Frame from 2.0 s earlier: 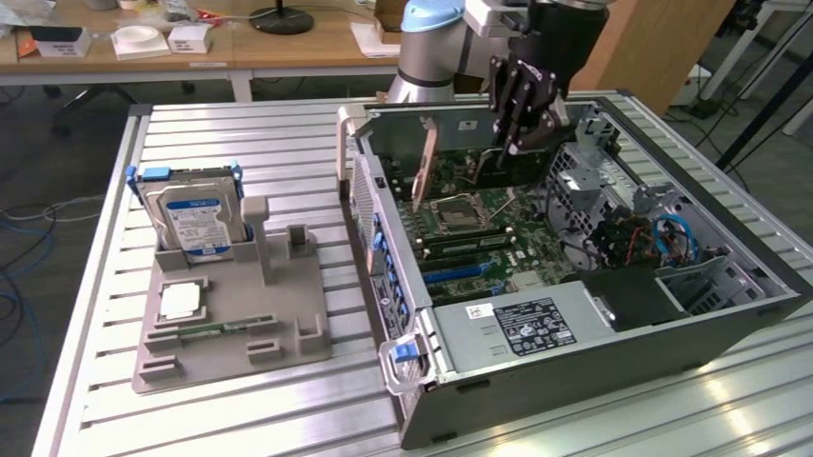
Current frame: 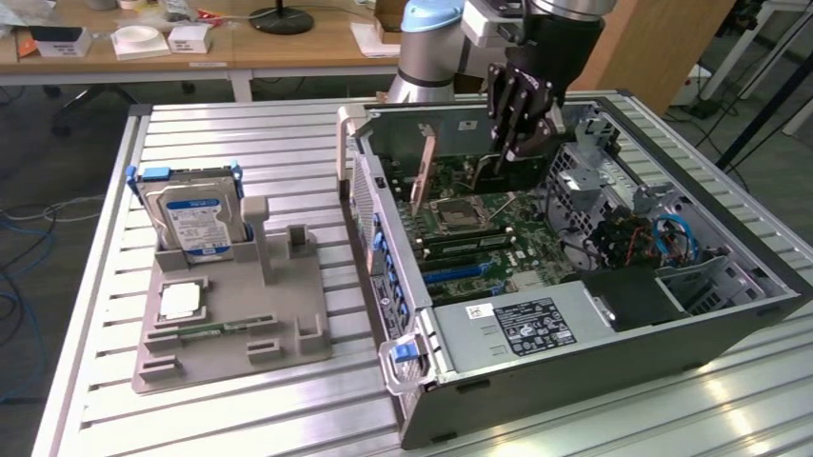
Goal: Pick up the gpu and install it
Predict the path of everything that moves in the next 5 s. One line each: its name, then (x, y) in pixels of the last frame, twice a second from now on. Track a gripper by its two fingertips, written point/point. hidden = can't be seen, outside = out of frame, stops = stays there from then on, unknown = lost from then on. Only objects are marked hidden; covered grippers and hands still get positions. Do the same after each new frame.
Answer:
graphics card with metal bracket: (481, 174) (481, 175) (481, 176) (480, 179) (480, 181) (479, 183) (479, 184) (478, 186) (478, 189) stops
gripper: (495, 163)/(501, 172) (495, 164)/(501, 173) (495, 165)/(501, 175) (495, 167)/(501, 176) (494, 170)/(500, 179) (493, 172)/(499, 181) (492, 174)/(498, 183) (491, 177)/(497, 186) stops

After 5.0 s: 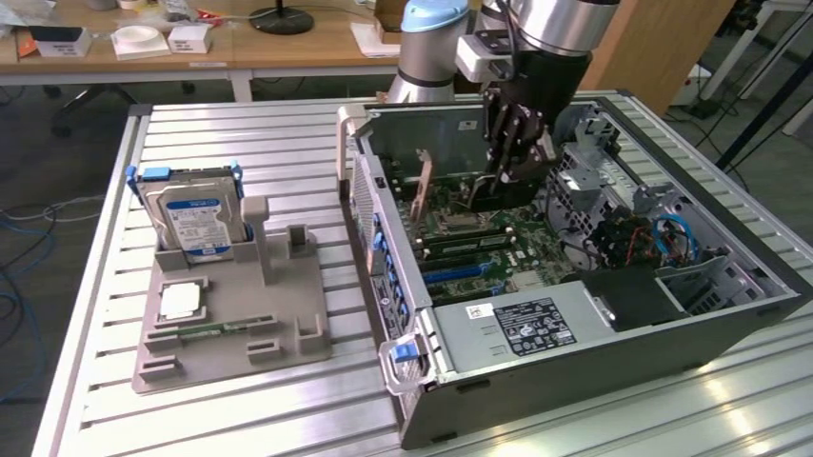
graphics card with metal bracket: (476, 193) (476, 195) (477, 198) (478, 202) (478, 206) (476, 211) (474, 216) stops
gripper: (491, 183)/(497, 192) (490, 185)/(496, 195) (491, 188)/(496, 198) (492, 192)/(498, 201) (492, 196)/(498, 206) (490, 201)/(496, 211) (488, 205)/(494, 215) stops

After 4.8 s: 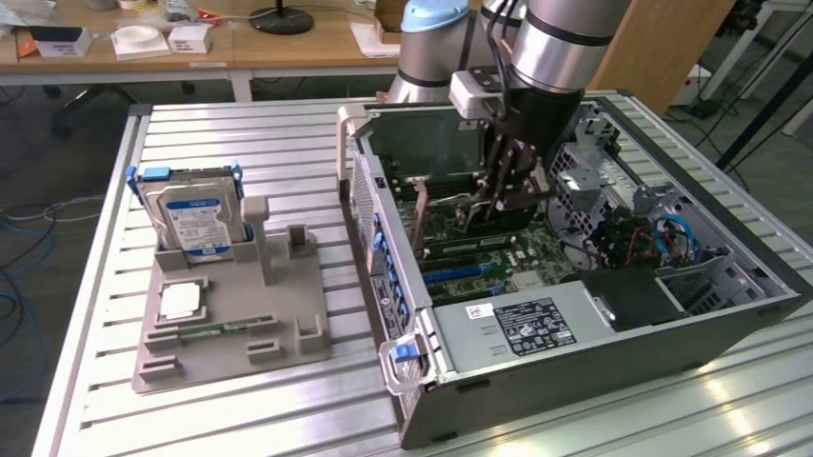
graphics card with metal bracket: (473, 218) (471, 222) (469, 226) (467, 229) (465, 232) (462, 234) (459, 237) (457, 239) stops
gripper: (487, 209)/(492, 219) (486, 212)/(491, 222) (484, 217)/(490, 226) (483, 221)/(488, 231) (480, 223)/(485, 233) (476, 226)/(481, 236) (473, 228)/(478, 238) (471, 230)/(476, 240) stops

